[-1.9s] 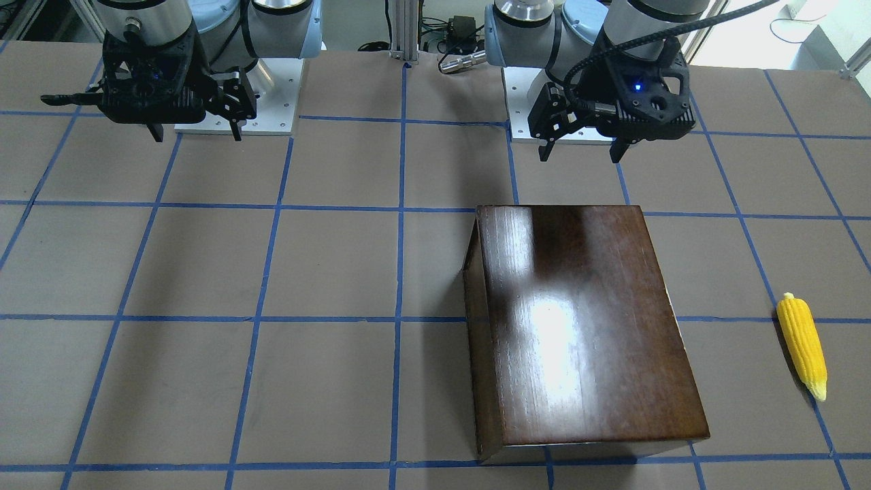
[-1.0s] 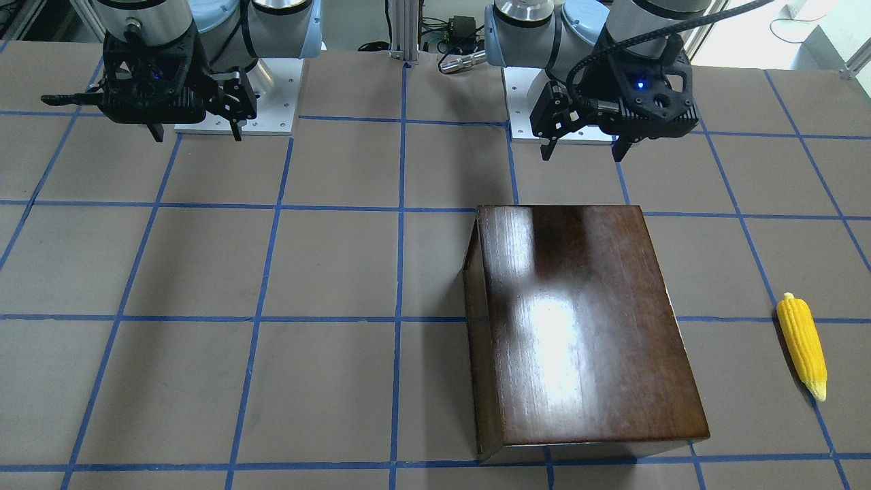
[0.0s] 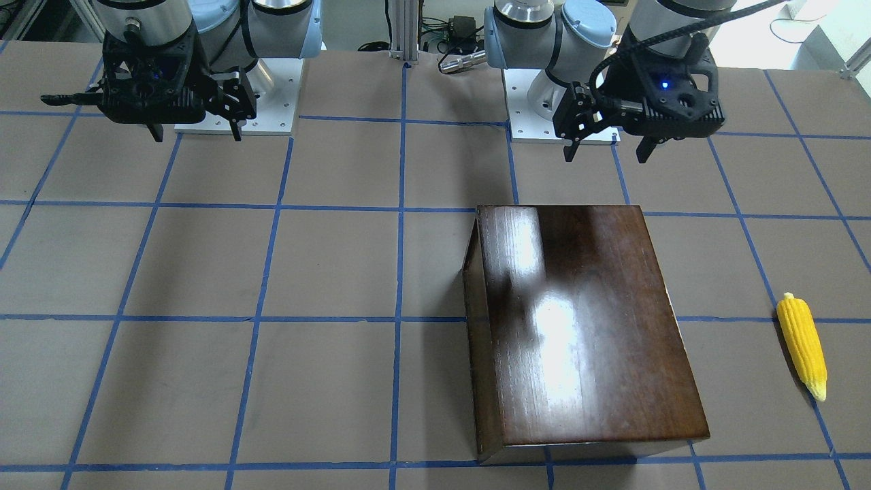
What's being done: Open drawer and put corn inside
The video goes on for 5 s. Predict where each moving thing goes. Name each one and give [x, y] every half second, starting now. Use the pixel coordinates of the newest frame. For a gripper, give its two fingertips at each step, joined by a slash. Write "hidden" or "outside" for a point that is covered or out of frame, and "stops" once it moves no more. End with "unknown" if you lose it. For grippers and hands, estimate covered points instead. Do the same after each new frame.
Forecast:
robot's left gripper: [637, 161]/[571, 160] [725, 173]/[661, 176] [800, 206]/[741, 211] [790, 273]/[736, 278] [757, 310]/[708, 308] [725, 318]/[683, 310] [712, 318]/[672, 310] [704, 319]/[665, 312] stops

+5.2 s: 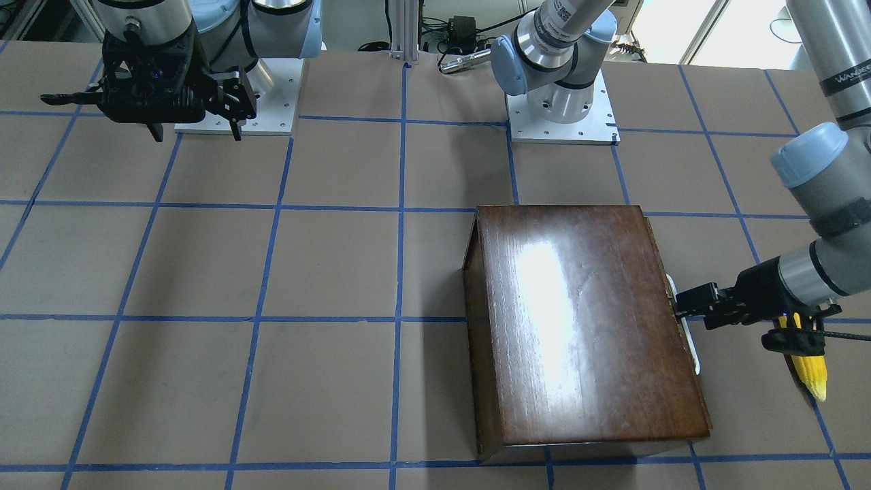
wooden drawer with white handle: [603, 325] [610, 325] [626, 325] [642, 325] [653, 325] [664, 325] [673, 325] stops
robot's left gripper: [702, 324]/[664, 317] [709, 323]/[672, 316] [724, 319]/[689, 315] [736, 316]/[702, 313] [746, 314]/[712, 312] [756, 312]/[722, 310] [767, 310]/[735, 309] [777, 307]/[744, 307] [829, 310]/[787, 310] [858, 328]/[812, 326] [843, 336]/[798, 334]

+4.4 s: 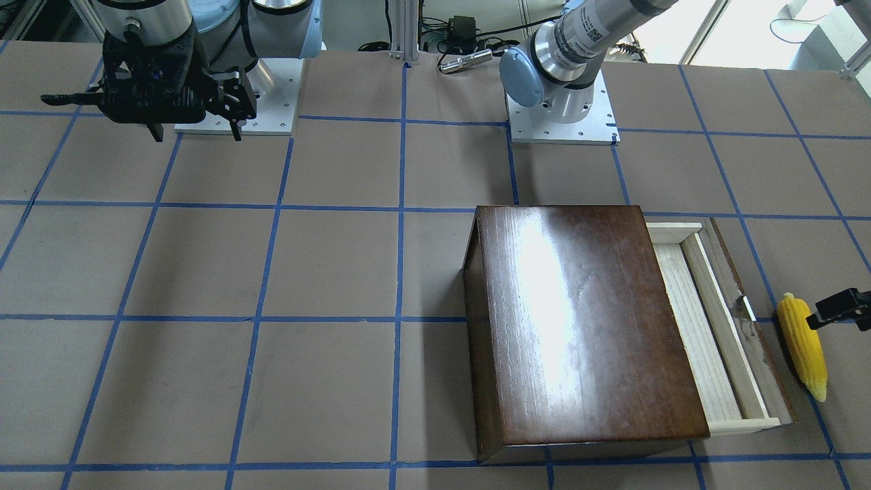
yellow corn cob: [802, 346] [802, 346] [802, 346] [803, 346] [804, 346] [808, 346] [823, 338] [841, 328] [841, 319] [792, 311] [759, 312]
robot's left gripper: [856, 326]/[810, 325] [846, 335]/[801, 333] [827, 341]/[784, 340] [817, 342]/[776, 340] [814, 342]/[776, 340] [803, 342]/[784, 342] [804, 342]/[786, 342] [816, 341]/[813, 341] [822, 320]/[819, 320] [767, 314]/[764, 314] [716, 317]/[712, 317]

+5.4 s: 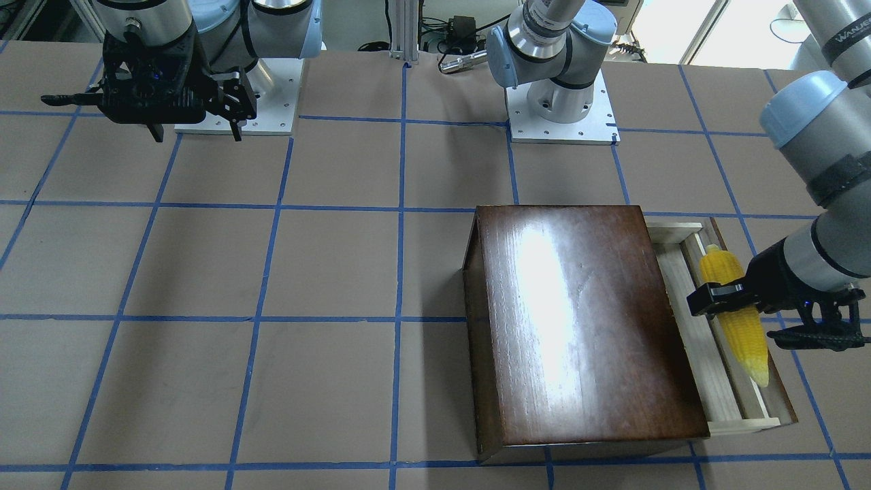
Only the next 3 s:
yellow corn cob: [736, 313] [700, 328] stops
robot's left gripper: [714, 316]/[703, 316] [738, 311]/[689, 313] [748, 277]/[689, 277] [676, 218]/[611, 220] [609, 188]/[543, 188] [607, 165]/[541, 164] [608, 162]/[542, 160]

